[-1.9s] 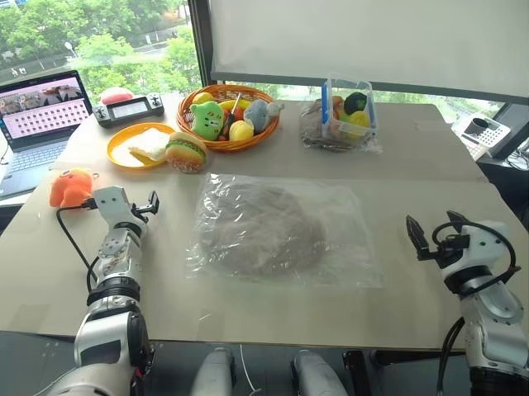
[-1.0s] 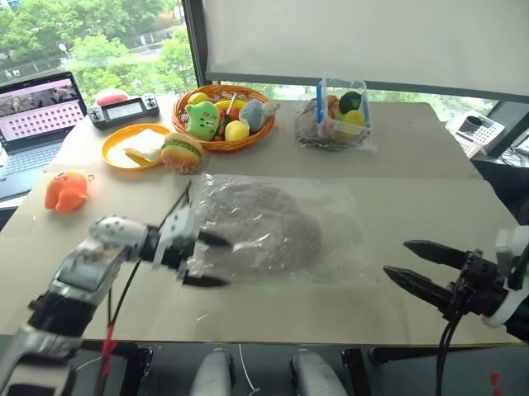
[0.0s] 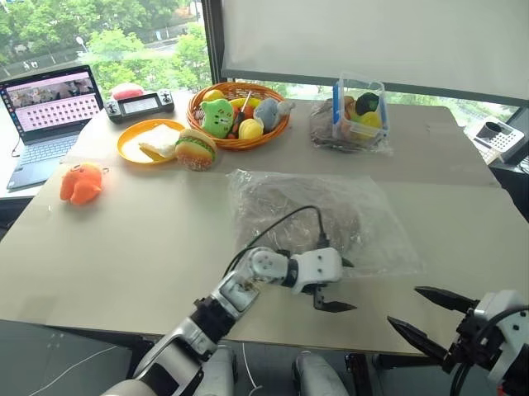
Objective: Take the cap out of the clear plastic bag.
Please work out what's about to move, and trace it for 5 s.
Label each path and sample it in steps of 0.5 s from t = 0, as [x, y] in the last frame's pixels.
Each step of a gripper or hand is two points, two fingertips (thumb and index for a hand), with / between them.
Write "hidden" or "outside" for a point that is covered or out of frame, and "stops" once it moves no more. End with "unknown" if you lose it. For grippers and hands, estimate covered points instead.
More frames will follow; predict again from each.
clear plastic bag: [321, 224] [311, 223] [295, 212] [278, 206] [270, 213] [270, 215] [272, 215] [272, 215] [272, 213] [263, 213] [223, 215]
beige cap: [299, 221] [291, 218] [274, 209] [262, 204] [255, 207] [254, 207] [257, 208] [258, 208] [258, 208] [251, 207] [216, 205]
toy hamburger: [196, 149] [185, 155] [180, 159] [182, 157] [185, 154] stops
left gripper: [355, 266]/[358, 308] [344, 252]/[344, 272] [303, 237]/[303, 246] [229, 224]/[227, 228] [221, 235]/[218, 239] [285, 255]/[285, 273] [310, 253]/[309, 289] [314, 242]/[311, 283] [314, 251]/[307, 273] [296, 257]/[288, 263] [212, 241]/[207, 243]
right gripper: [387, 316]/[414, 288] [374, 316]/[403, 288] [368, 307]/[396, 281] [357, 297]/[382, 272] [349, 292]/[372, 268] [352, 289]/[376, 265] [360, 294]/[386, 271] [362, 291]/[390, 269] [362, 291]/[391, 269] [360, 290]/[388, 269] [352, 285]/[379, 264]

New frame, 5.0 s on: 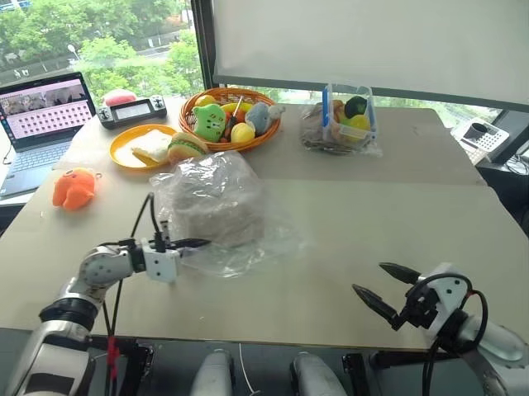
clear plastic bag: [223, 215] [212, 219] [197, 222] [192, 225] [195, 225] [198, 225] [199, 225] [202, 223] [207, 221] [215, 214] [222, 206]
beige cap: [216, 205] [206, 205] [194, 211] [193, 211] [195, 210] [193, 210] [192, 210] [195, 208] [199, 207] [206, 206] [214, 206]
left gripper: [212, 241]/[207, 243] [177, 237]/[172, 240] [134, 231]/[128, 233] [99, 227]/[109, 240] [109, 220]/[123, 236] [152, 234]/[161, 254] [186, 243]/[192, 273] [193, 238]/[198, 264] [201, 233]/[205, 248] [219, 225]/[222, 233] [237, 213]/[241, 217]
right gripper: [352, 285]/[379, 264] [341, 276]/[365, 254] [335, 271]/[356, 249] [331, 271]/[352, 248] [328, 270]/[348, 247] [325, 269]/[345, 245] [323, 268]/[342, 244] [322, 266]/[342, 243] [322, 264]/[342, 241] [289, 261]/[308, 234] [251, 258]/[268, 228]

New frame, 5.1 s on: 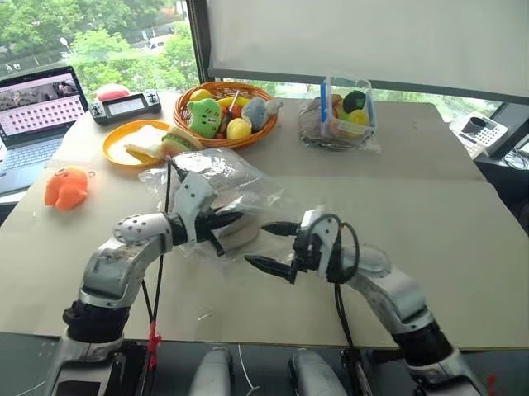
clear plastic bag: [223, 205] [226, 200] [222, 197] [224, 199] [243, 205] [269, 194] [266, 192] [281, 206] [289, 214] [291, 215] [302, 218]
beige cap: [216, 205] [221, 202] [216, 198] [219, 198] [238, 205] [265, 192] [264, 191] [275, 203] [283, 211] [281, 210] [291, 213]
left gripper: [241, 211]/[245, 214] [237, 196]/[241, 199] [240, 198]/[243, 200] [238, 206]/[242, 208] [245, 202]/[250, 206] [246, 204]/[250, 210] [244, 200]/[249, 207] [248, 206]/[248, 219] [266, 213]/[271, 219] [298, 218]/[302, 221] [303, 217]/[306, 220]
right gripper: [244, 257]/[260, 227] [231, 249]/[242, 215] [217, 229]/[229, 205] [235, 220]/[240, 213] [265, 235]/[269, 228] [288, 217]/[293, 210] [291, 219]/[297, 213] [296, 234]/[300, 228] [300, 243]/[303, 236] [293, 239]/[296, 231] [305, 241]/[307, 233]
human hand: outside outside [436, 120]/[429, 122] [476, 144]/[476, 156] outside outside outside outside outside outside outside

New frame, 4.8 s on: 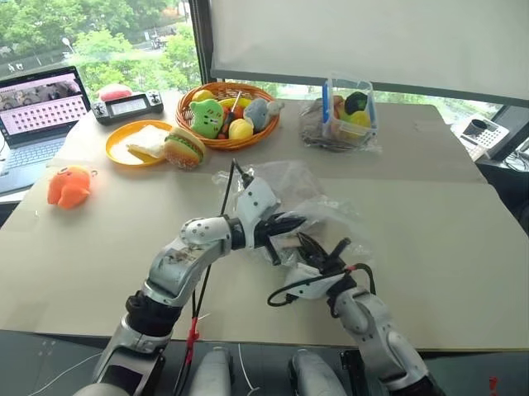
clear plastic bag: [293, 215] [316, 223] [333, 183] [329, 197] [314, 222] [307, 213] stops
beige cap: [283, 211] [302, 216] [328, 177] [325, 193] [306, 218] [298, 210] stops
left gripper: [303, 217]/[307, 219] [302, 218]/[305, 220] [301, 190]/[305, 198] [292, 197]/[293, 208] [286, 215]/[285, 227] [291, 217]/[290, 230] [291, 218]/[293, 231] [293, 218]/[296, 230] [292, 217]/[294, 231] stops
right gripper: [296, 240]/[298, 233] [317, 242]/[320, 233] [350, 188]/[356, 180] [342, 201]/[348, 194] [318, 236]/[324, 230] [311, 240]/[330, 222] [308, 247]/[338, 216] [309, 243]/[338, 217] [312, 239]/[331, 226] [309, 243]/[322, 238] [309, 243]/[316, 241]

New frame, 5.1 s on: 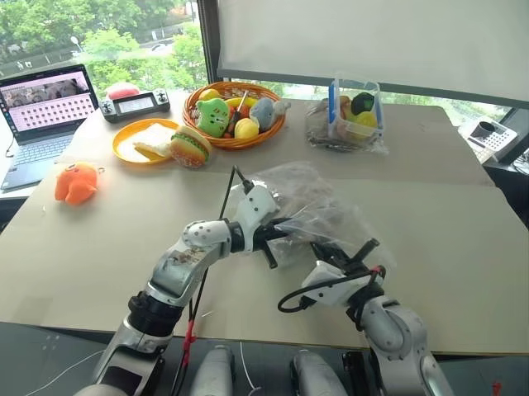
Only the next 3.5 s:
clear plastic bag: [308, 216] [304, 216] [313, 229] [316, 241] [303, 245] [293, 246] [282, 249] [271, 252]
beige cap: [301, 211] [303, 210] [321, 238] [376, 127] [360, 148] [369, 164] [362, 183] [355, 202]
left gripper: [293, 218]/[293, 233] [291, 212]/[290, 228] [294, 211]/[299, 219] [296, 221]/[301, 226] [283, 225]/[282, 231] [262, 222]/[252, 230] [235, 208]/[230, 214] [208, 195]/[207, 199]
right gripper: [310, 242]/[316, 241] [330, 238]/[335, 235] [351, 230]/[356, 226] [474, 138]/[483, 133] [398, 151]/[411, 147] [383, 171]/[401, 163] [390, 195]/[417, 187] [398, 219]/[433, 211]

